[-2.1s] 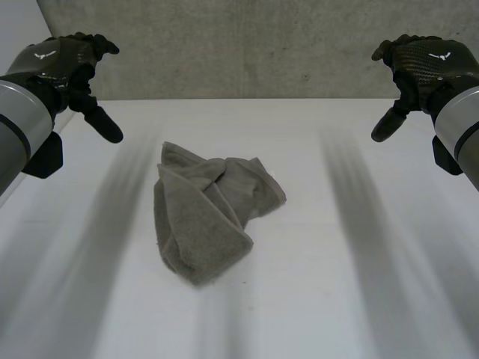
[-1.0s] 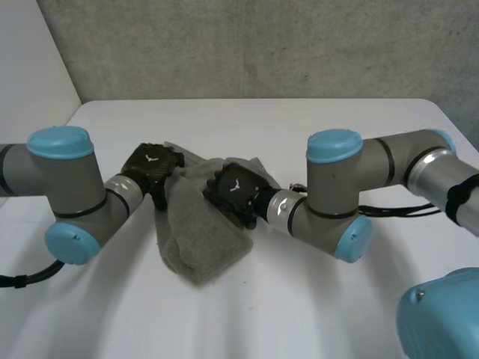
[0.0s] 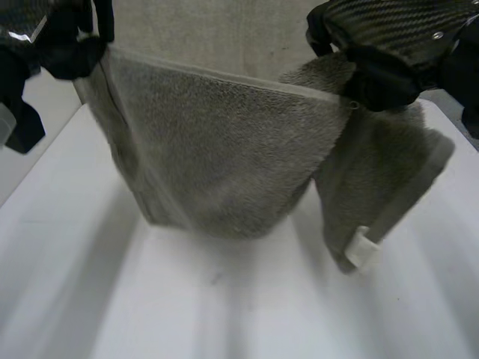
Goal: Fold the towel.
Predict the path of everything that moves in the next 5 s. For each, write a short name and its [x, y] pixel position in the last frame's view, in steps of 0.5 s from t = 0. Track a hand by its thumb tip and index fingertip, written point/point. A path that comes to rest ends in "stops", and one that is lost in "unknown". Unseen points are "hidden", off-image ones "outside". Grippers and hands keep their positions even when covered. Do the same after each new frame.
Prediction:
gray towel: [266, 147] [261, 181] [257, 215] [258, 233] [267, 228] [284, 225] [300, 223] [303, 222] [318, 209] [318, 208] [282, 187]
left robot hand: [98, 49]/[108, 39] [116, 126]/[130, 99] [135, 203]/[152, 159] [151, 250]/[169, 205] [163, 252]/[177, 228] [154, 249]/[168, 224] [144, 247]/[159, 220] [166, 324]/[192, 285] [177, 242]/[197, 197] [179, 204]/[190, 183] [129, 143]/[139, 123]
right robot hand: [352, 91]/[325, 55] [350, 151]/[322, 113] [347, 212]/[320, 170] [337, 251]/[314, 212] [317, 257]/[303, 231] [377, 223]/[366, 197] [437, 189]/[428, 163] [445, 188]/[438, 162] [437, 193]/[428, 168] [435, 194]/[424, 168] [463, 130]/[445, 103]

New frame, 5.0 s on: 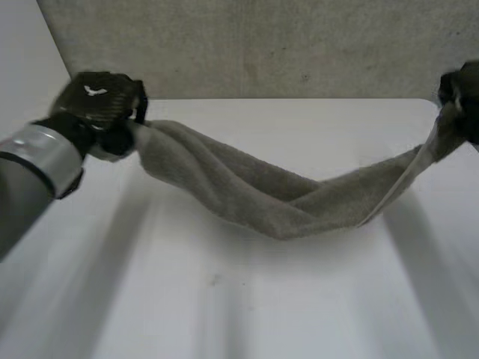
gray towel: [282, 187] [282, 203] [281, 220] [281, 232] [281, 230] [277, 205] [259, 82] [249, 42] [250, 128] [250, 181] [254, 202]
left robot hand: [129, 143]/[139, 123] [132, 169]/[145, 148] [135, 196]/[150, 173] [138, 217]/[155, 193] [140, 216]/[157, 191] [136, 192]/[150, 168] [105, 84]/[113, 67] [93, 56]/[100, 41] [111, 146]/[120, 127] [119, 195]/[129, 175] [112, 188]/[123, 172]
right robot hand: [463, 130]/[445, 103] [435, 155]/[417, 130] [407, 179]/[390, 157] [384, 200]/[368, 179] [382, 207]/[364, 183] [379, 210]/[362, 187] outside outside outside [382, 200]/[362, 177] [418, 173]/[395, 150]

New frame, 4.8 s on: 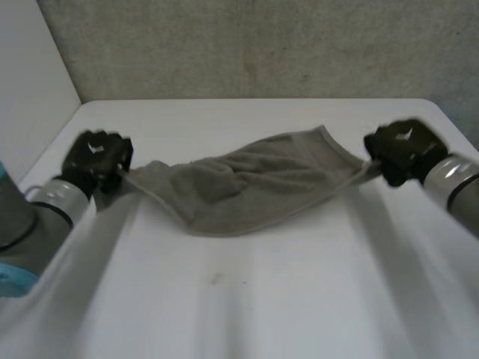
gray towel: [248, 182] [264, 231] [253, 44] [251, 144] [253, 180] [253, 179] [257, 172] [266, 190] [267, 63] [252, 132] [254, 193]
left robot hand: [115, 188]/[125, 169] [107, 188]/[120, 177] [80, 59]/[87, 38] [103, 171]/[113, 153] [117, 216]/[128, 194] [120, 204]/[131, 184] [93, 132]/[103, 119] [96, 113]/[106, 106] outside [121, 196]/[132, 182] [97, 193]/[108, 183]
right robot hand: [392, 182]/[372, 158] [457, 161]/[430, 139] [430, 69]/[412, 42] [388, 191]/[368, 168] [380, 232]/[358, 207] [384, 224]/[362, 199] [433, 146]/[419, 122] [443, 107]/[426, 85] [436, 36]/[416, 27] [389, 165]/[369, 145] [430, 197]/[398, 170]

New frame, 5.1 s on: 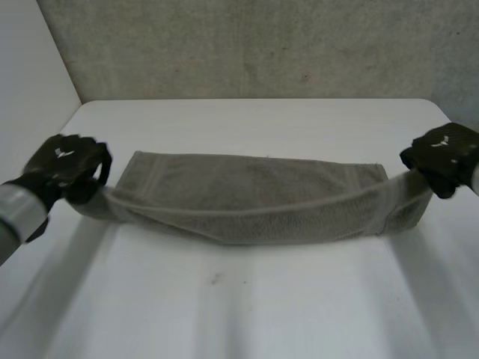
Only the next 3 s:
gray towel: [256, 201] [257, 193] [257, 189] [257, 188] [259, 192] [260, 197] [260, 200]
left robot hand: [91, 192]/[102, 183] [131, 173]/[141, 144] [142, 176]/[152, 128] [135, 194]/[144, 126] [137, 196]/[145, 126] stops
right robot hand: [443, 194]/[409, 167] [412, 182]/[390, 151] [399, 195]/[382, 160] [398, 225]/[380, 185] [331, 234]/[310, 198] [264, 242]/[240, 210] [210, 249]/[183, 220]

